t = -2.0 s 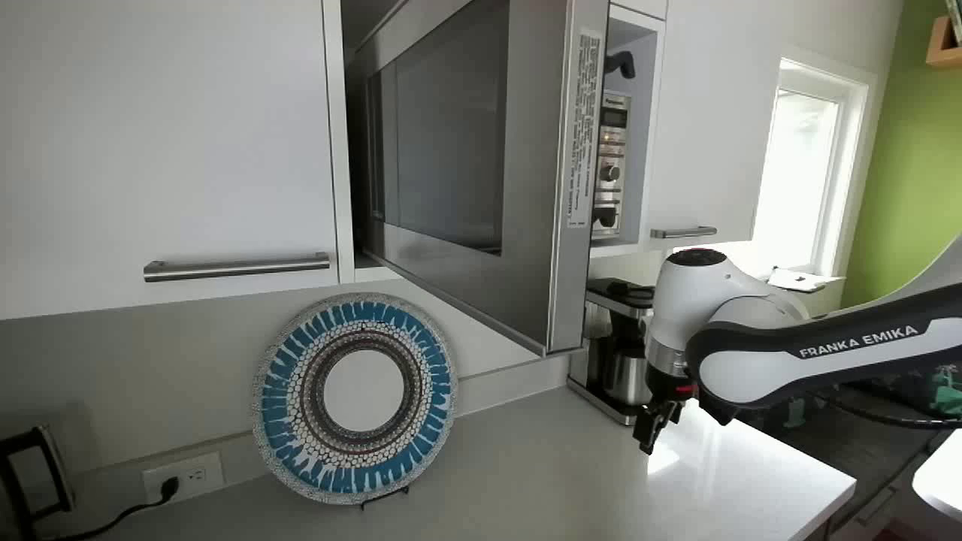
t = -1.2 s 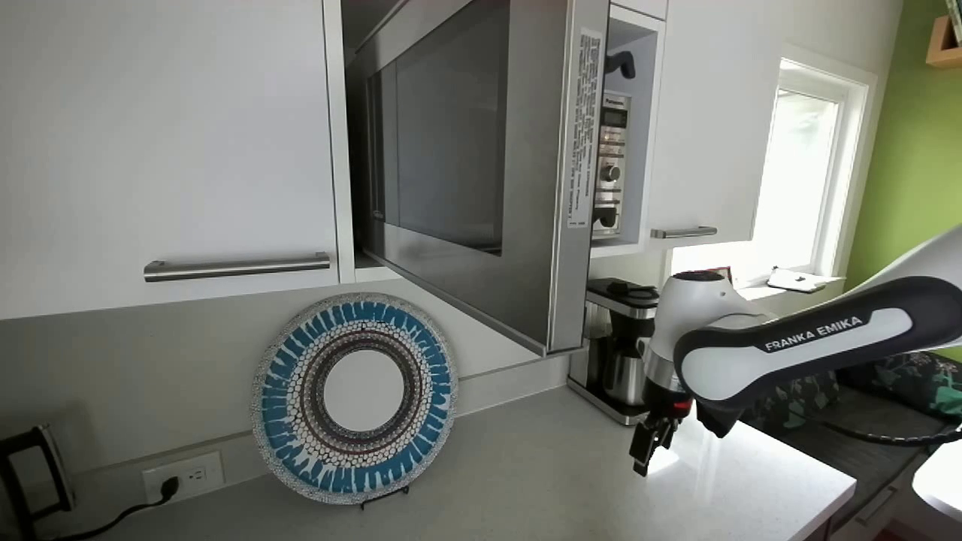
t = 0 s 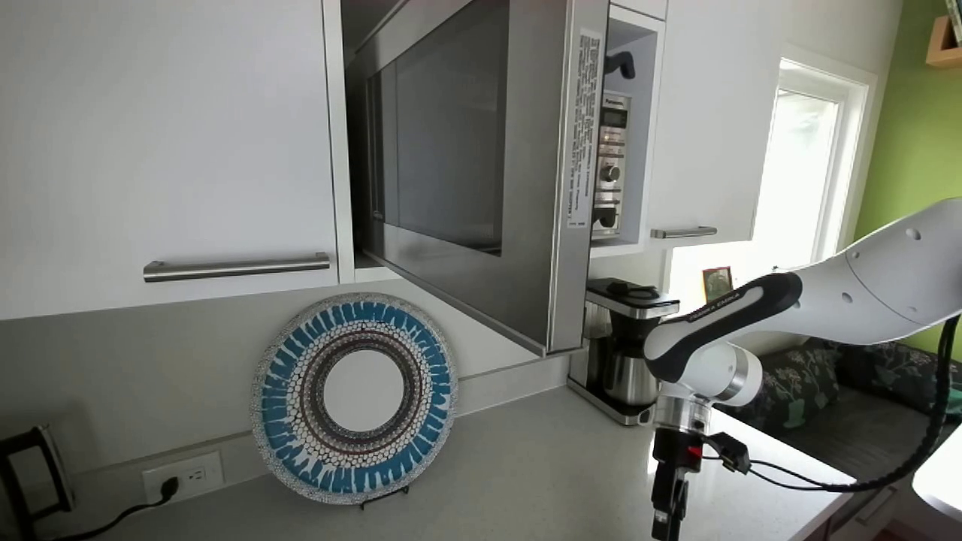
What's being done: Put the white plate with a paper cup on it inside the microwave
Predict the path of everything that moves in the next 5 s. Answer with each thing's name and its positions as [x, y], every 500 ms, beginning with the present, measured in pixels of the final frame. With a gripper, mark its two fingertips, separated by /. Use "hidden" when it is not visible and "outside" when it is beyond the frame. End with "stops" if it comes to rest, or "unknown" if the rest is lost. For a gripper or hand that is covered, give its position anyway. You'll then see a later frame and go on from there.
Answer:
gripper: outside/[662, 539] outside outside outside outside outside outside outside outside stops

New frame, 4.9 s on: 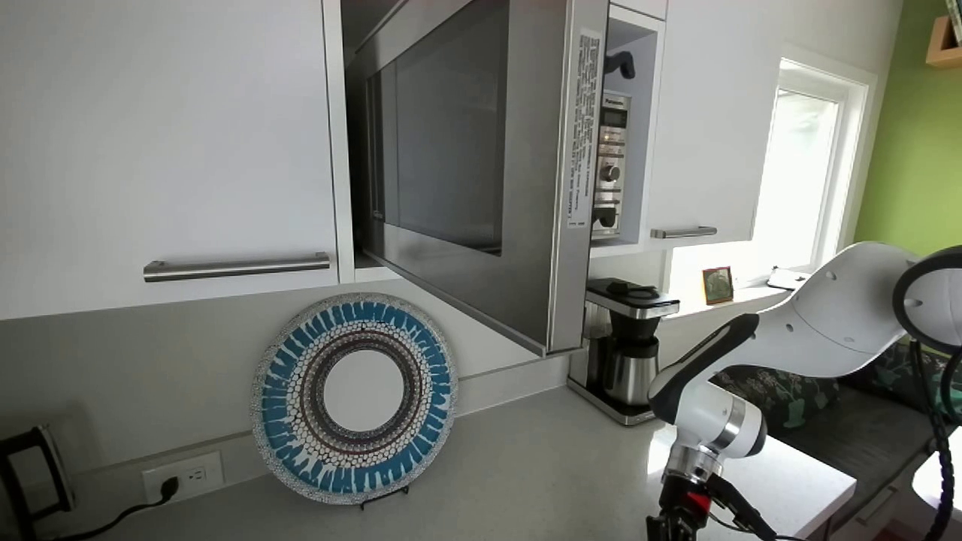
speckled paper cup: hidden [586, 539] [580, 539] [572, 539] [565, 539] [564, 539] [562, 539] [563, 539] [573, 539] [580, 539] [582, 539]

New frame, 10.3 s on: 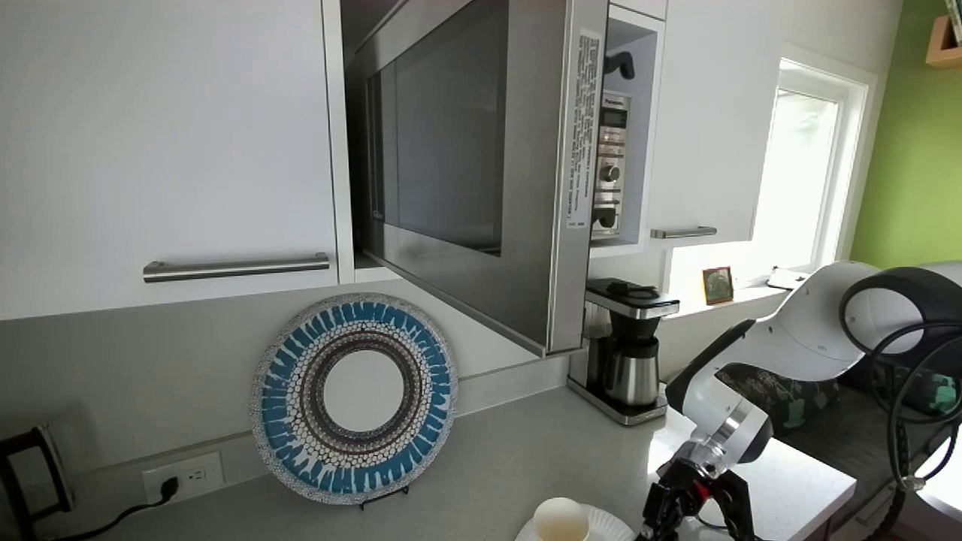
white paper plate: [580, 539] [581, 539] [581, 539] [582, 536] [586, 525] [592, 515] [593, 508] [592, 501] [591, 494] [591, 466] [593, 429]
speckled paper cup: [564, 539] [563, 537] [561, 533] [562, 527] [570, 506] [578, 492] [580, 482] [580, 472] [580, 463] [582, 434] [586, 398]
gripper: outside outside outside [643, 539]/[643, 539] [647, 525]/[647, 525] [653, 515]/[653, 515] [653, 505]/[653, 504] [650, 485]/[651, 485] [650, 485]/[650, 485] [649, 472]/[649, 472] [649, 425]/[649, 425]

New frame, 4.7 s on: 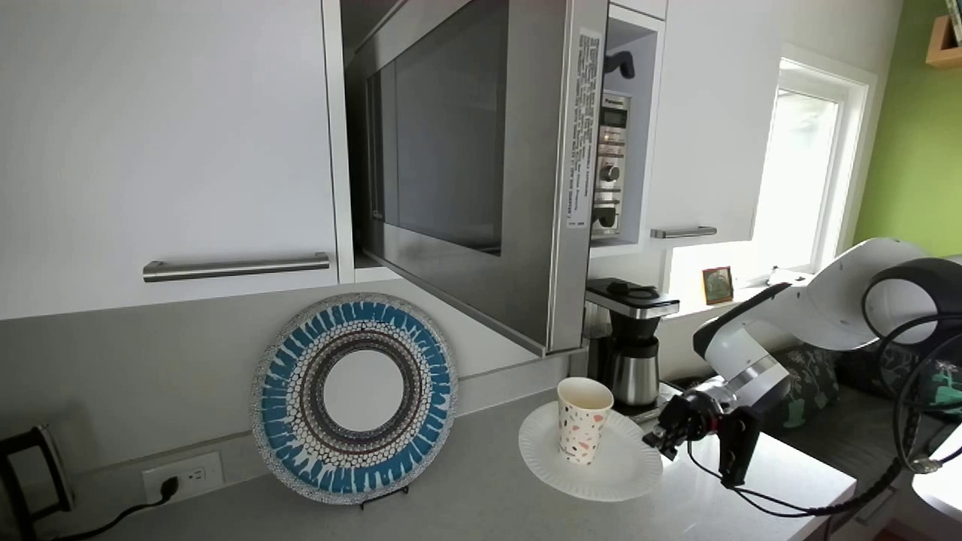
white paper plate: [591, 451] [595, 413] [600, 392] [603, 374] [606, 360] [616, 336] [620, 320] [621, 312] [621, 307] [611, 276] [588, 254]
speckled paper cup: [583, 419] [589, 383] [595, 360] [598, 338] [599, 324] [603, 300] [602, 286] [601, 278] [603, 271] [598, 238] hidden
gripper: [649, 447]/[649, 447] [652, 414]/[652, 414] [658, 390]/[659, 389] [660, 373]/[660, 373] [658, 366]/[658, 366] [663, 333]/[663, 332] [665, 319]/[665, 318] [665, 306]/[665, 306] [664, 305]/[664, 304] [661, 276]/[661, 276] [643, 254]/[643, 253]

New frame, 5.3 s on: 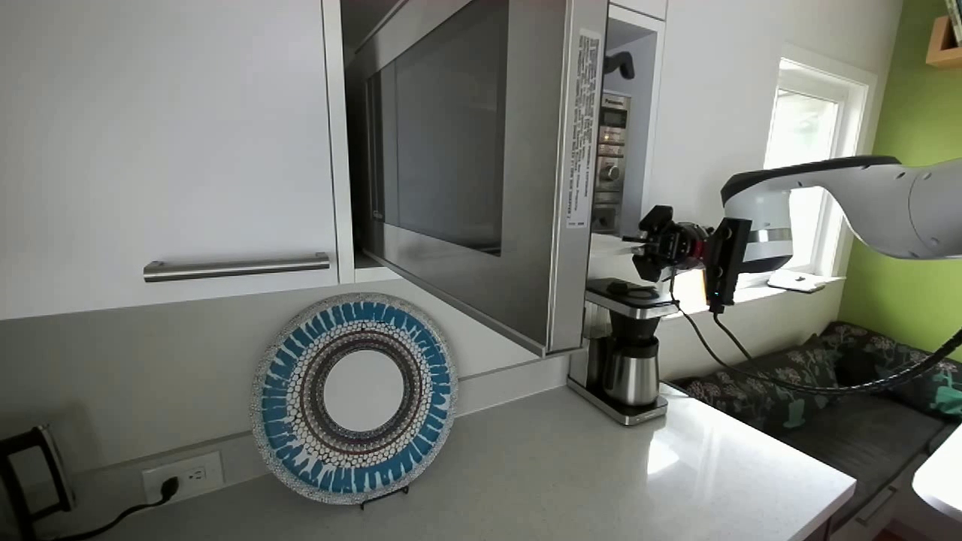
gripper: [628, 246]/[628, 245] [619, 239]/[619, 239] [620, 238]/[620, 238] [625, 219]/[625, 218] [612, 203]/[612, 203] [596, 197]/[596, 196] [596, 198]/[596, 197] [596, 198]/[596, 197] [585, 182]/[585, 181] [558, 173]/[558, 172] [540, 171]/[540, 170]

